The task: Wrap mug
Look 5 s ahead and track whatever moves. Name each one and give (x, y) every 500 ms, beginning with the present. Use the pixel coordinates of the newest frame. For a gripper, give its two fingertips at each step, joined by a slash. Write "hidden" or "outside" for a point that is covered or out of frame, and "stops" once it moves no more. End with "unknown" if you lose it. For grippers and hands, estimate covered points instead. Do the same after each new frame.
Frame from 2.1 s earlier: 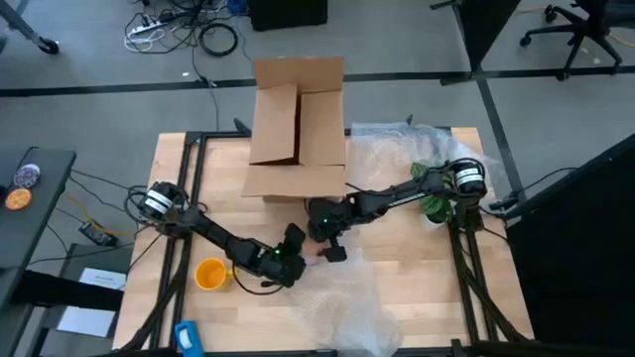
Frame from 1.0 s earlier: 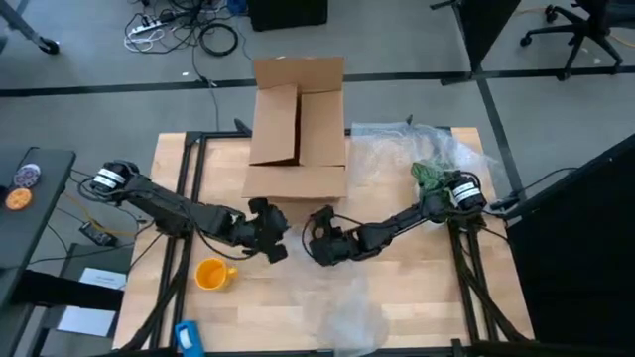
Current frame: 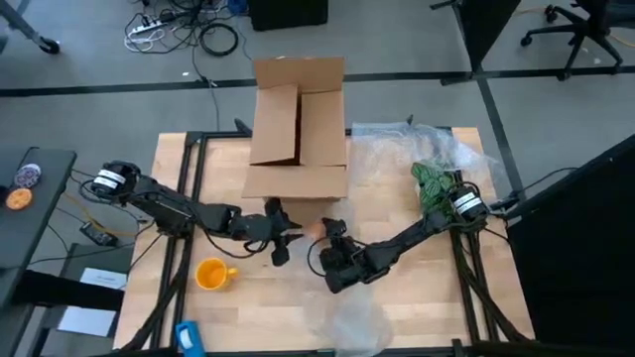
clear bubble wrap sheet: (339, 286) (340, 286) (341, 286) (338, 285) (337, 282) (335, 279) (336, 274) (339, 267) (339, 264) (337, 262) (344, 258)
left gripper: (303, 226)/(305, 235) (306, 230)/(308, 239) (301, 233)/(304, 243) (297, 223)/(298, 234) (306, 222)/(304, 236) (315, 221)/(311, 238) (317, 220)/(312, 239) (316, 220)/(309, 240) (311, 215)/(305, 237) stops
right gripper: (323, 237)/(327, 240) (324, 237)/(328, 240) (324, 237)/(328, 240) (325, 238)/(329, 241) (329, 244)/(332, 248) (332, 250)/(334, 255) (340, 258)/(342, 263) (351, 269)/(352, 273) (370, 262)/(372, 265) (345, 261)/(347, 264) (382, 276)/(384, 280)

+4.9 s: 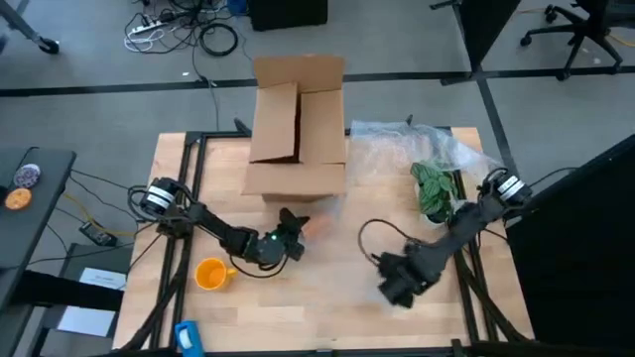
clear bubble wrap sheet: (343, 261) (349, 249) (351, 250) (351, 250) (349, 250) (349, 251) (346, 252) (351, 249) (354, 256) (356, 267) (355, 273)
right gripper: (378, 284)/(380, 288) (397, 246)/(399, 250) (403, 248)/(404, 251) (389, 244)/(391, 247) (386, 236)/(389, 239) (382, 248)/(385, 250) (392, 245)/(395, 247) (409, 259)/(411, 261) (419, 265)/(422, 268) (427, 270)/(430, 274) (416, 277)/(419, 281)

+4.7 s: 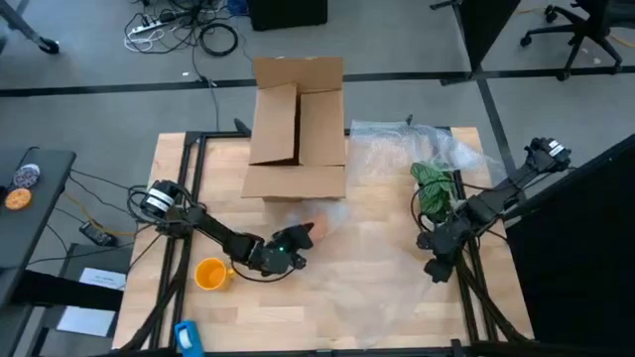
reddish-orange mug: (316, 228) (317, 228) (319, 229) (323, 230) (324, 230) (322, 229) (323, 229) (323, 229) (318, 227) (309, 230) (298, 238)
clear bubble wrap sheet: (357, 271) (354, 274) (352, 276) (353, 277) (355, 277) (355, 277) (354, 277) (352, 277) (349, 277) (346, 277) (340, 278)
left gripper: (314, 224)/(312, 242) (316, 226)/(313, 243) (320, 230)/(315, 245) (328, 233)/(319, 246) (331, 231)/(321, 244) (331, 226)/(321, 240) (311, 222)/(309, 232) (300, 230)/(304, 239) (320, 284)/(319, 295) (313, 312)/(310, 322) (309, 312)/(305, 322)
right gripper: (430, 272)/(434, 277) (407, 280)/(409, 284) (369, 243)/(369, 256) (340, 212)/(341, 231) (332, 211)/(334, 232) (328, 215)/(331, 237) (329, 215)/(331, 237) (329, 215)/(331, 236) (325, 210)/(327, 232) (324, 203)/(326, 226) (320, 217)/(322, 240)

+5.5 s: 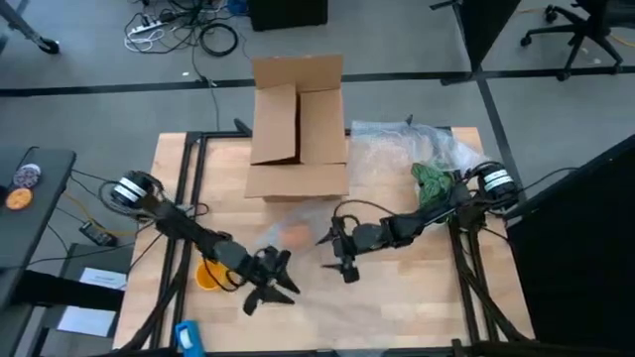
reddish-orange mug: (296, 237) (297, 239) (300, 238) (302, 238) (305, 237) (311, 234) (317, 231) (319, 237) (319, 236) (328, 240) (327, 241)
clear bubble wrap sheet: (336, 278) (336, 278) (338, 277) (341, 275) (344, 274) (344, 263) (343, 250) (347, 248) (355, 241) (359, 236) (359, 234)
left gripper: (301, 293)/(295, 302) (288, 234)/(290, 244) (287, 226)/(289, 235) (288, 230)/(289, 238) (289, 235)/(290, 242) (287, 238)/(290, 247) (295, 249)/(299, 259) (284, 235)/(285, 247) (303, 212)/(309, 225) (312, 241)/(315, 254) (310, 246)/(312, 258)
right gripper: (316, 244)/(321, 266) (326, 270)/(330, 288) (332, 272)/(335, 289) (338, 268)/(340, 284) (344, 264)/(345, 280) (337, 252)/(338, 267) (329, 232)/(332, 247) (338, 245)/(338, 258) (321, 256)/(320, 267) (336, 254)/(335, 261) (335, 255)/(335, 261)

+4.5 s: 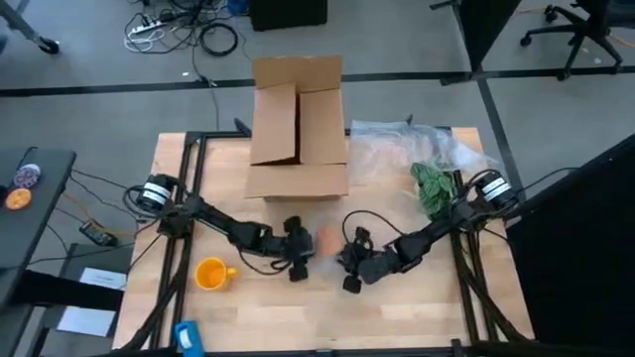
left gripper: (312, 241)/(315, 254) (310, 246)/(312, 258) (306, 240)/(307, 251) (308, 231)/(309, 242) (322, 242)/(323, 252) (322, 244)/(322, 254) (316, 237)/(316, 248) (313, 237)/(314, 249) (313, 243)/(314, 256) (313, 248)/(314, 263) (317, 253)/(318, 267)
right gripper: (336, 254)/(335, 261) (335, 255)/(335, 261) (334, 256)/(334, 262) (334, 254)/(334, 261) (332, 248)/(332, 256) (328, 243)/(329, 253) (328, 245)/(329, 255) (328, 252)/(329, 262) (327, 260)/(328, 270) stops

